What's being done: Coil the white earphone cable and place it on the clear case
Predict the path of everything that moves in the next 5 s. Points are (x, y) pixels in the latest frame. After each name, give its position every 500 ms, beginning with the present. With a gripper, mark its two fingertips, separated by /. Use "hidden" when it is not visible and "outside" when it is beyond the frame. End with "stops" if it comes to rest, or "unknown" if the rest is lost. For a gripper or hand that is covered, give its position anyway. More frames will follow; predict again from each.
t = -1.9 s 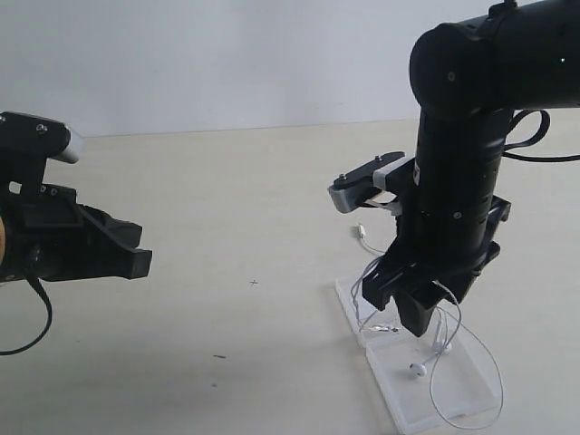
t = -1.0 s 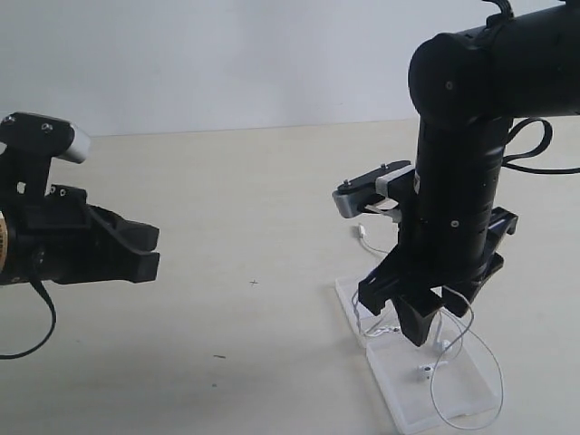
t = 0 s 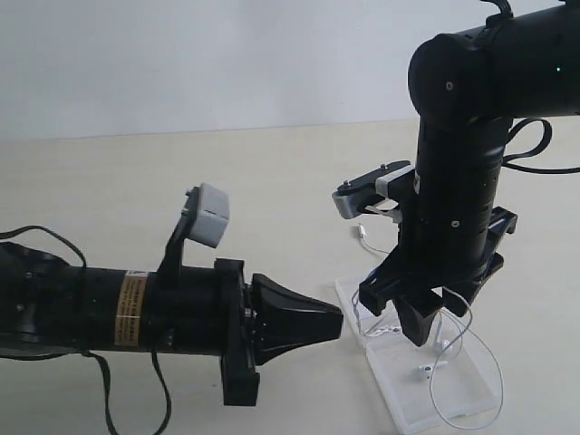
robot's left gripper: (344, 319)/(345, 320) (373, 306)/(373, 307) (372, 288)/(373, 288) (366, 285)/(366, 285) (301, 234)/(301, 234) (224, 244)/(225, 245) (219, 262)/(220, 262) (220, 261)/(221, 261) (221, 256)/(222, 257) stops
robot's right gripper: (411, 342)/(452, 314) (411, 342)/(452, 314) (411, 342)/(452, 314) (443, 286)/(484, 253) (432, 227)/(453, 210) (372, 222)/(400, 200) (365, 260)/(391, 245) (375, 256)/(398, 244) (371, 258)/(388, 250) (372, 260)/(387, 253) (371, 263)/(390, 254)

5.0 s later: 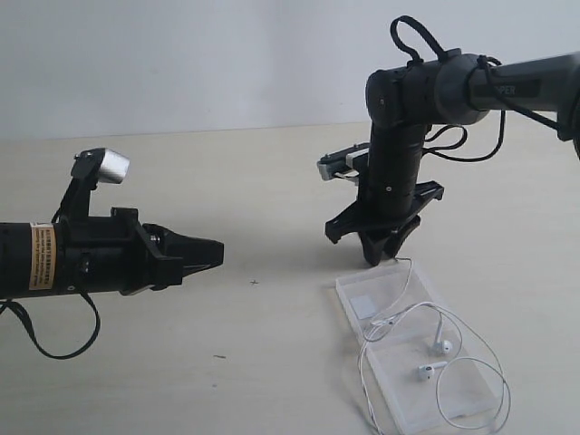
robot's left gripper: (223, 253)/(223, 253) (223, 253)/(223, 253) (223, 253)/(223, 253) (224, 252)/(224, 252) (224, 252)/(224, 252) (223, 250)/(224, 250) (223, 250)/(224, 250) (223, 249)/(224, 249) (221, 245)/(222, 245) (197, 245)/(197, 245) (197, 245)/(197, 245)
robot's right gripper: (371, 263)/(390, 254) (368, 243)/(387, 235) (371, 258)/(389, 249) (383, 254)/(390, 251) (387, 225)/(388, 224) (428, 306)/(430, 306) (420, 357)/(452, 347) (407, 315)/(444, 303) (414, 270)/(448, 260) (560, 191)/(560, 191) outside

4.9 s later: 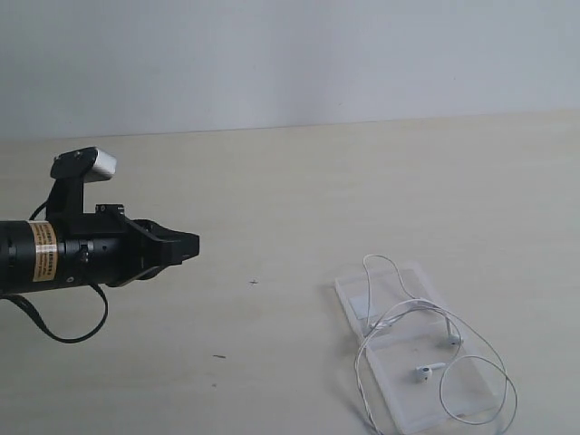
robot's left gripper: (197, 245)/(197, 245) (197, 245)/(197, 245) (197, 245)/(197, 245) (197, 245)/(197, 245) (197, 245)/(197, 245) (196, 245)/(197, 245) outside outside outside outside outside

